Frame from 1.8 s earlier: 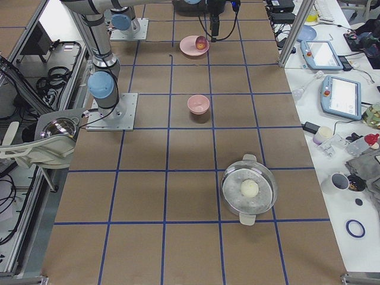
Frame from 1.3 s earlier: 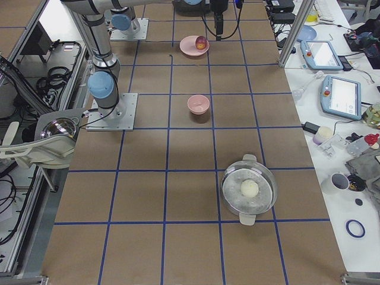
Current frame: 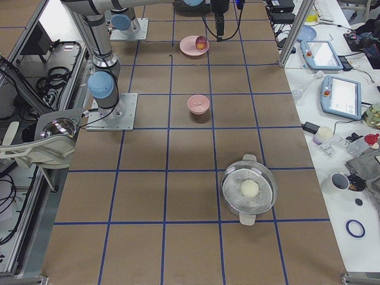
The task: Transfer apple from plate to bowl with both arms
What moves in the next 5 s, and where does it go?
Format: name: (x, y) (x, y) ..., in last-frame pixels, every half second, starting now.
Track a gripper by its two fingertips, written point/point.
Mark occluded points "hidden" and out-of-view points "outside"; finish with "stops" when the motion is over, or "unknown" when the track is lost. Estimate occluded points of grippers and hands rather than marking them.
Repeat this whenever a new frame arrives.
small pink bowl: (198, 105) (198, 105) (198, 105) (198, 105) (198, 105) (198, 105) (198, 105) (198, 105) (202, 98) (207, 89) (203, 75)
robot's left gripper: outside outside outside outside/(209, 1) (207, 11)/(208, 18) (206, 20)/(207, 28) (204, 29)/(205, 36) (202, 36)/(203, 44) (201, 38)/(202, 46) (201, 40)/(202, 46) (205, 36)/(205, 42)
robot's right gripper: (218, 30)/(219, 41) (218, 30)/(219, 41) (218, 34)/(219, 45) (219, 58)/(224, 71) (214, 72)/(219, 87) (207, 98)/(210, 111) (199, 106)/(202, 119) (200, 110)/(201, 117) (201, 113)/(201, 114) (208, 99)/(208, 100) (204, 77)/(204, 77)

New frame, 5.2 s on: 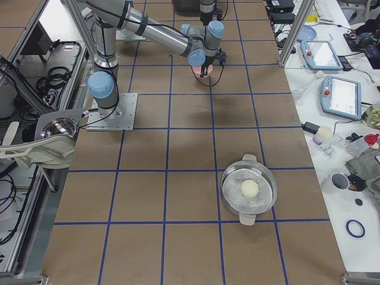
red apple: hidden hidden hidden hidden hidden (201, 65) (200, 67) (199, 71) stops
robot's left gripper: (206, 35)/(206, 41) (206, 36)/(206, 41) (205, 39)/(206, 45) (202, 45)/(203, 50) (201, 52)/(201, 58) (201, 59)/(202, 65) (200, 64)/(201, 70) (199, 64)/(200, 72) (202, 58)/(203, 66) (204, 44)/(204, 52) (203, 29)/(202, 36)
robot's right gripper: (201, 76)/(201, 76) (197, 78)/(197, 79) (204, 73)/(203, 81) (212, 80)/(211, 91) (219, 70)/(219, 82) (220, 41)/(220, 54) (214, 34)/(213, 47) (214, 33)/(214, 45) (215, 23)/(215, 34) stops

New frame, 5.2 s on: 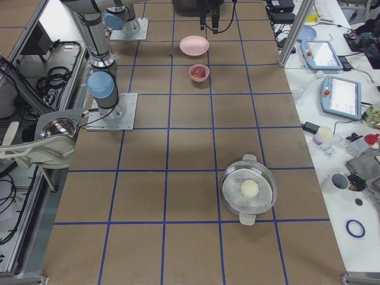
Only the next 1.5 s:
robot's left gripper: (203, 20)/(203, 28) outside/(206, 1) outside outside

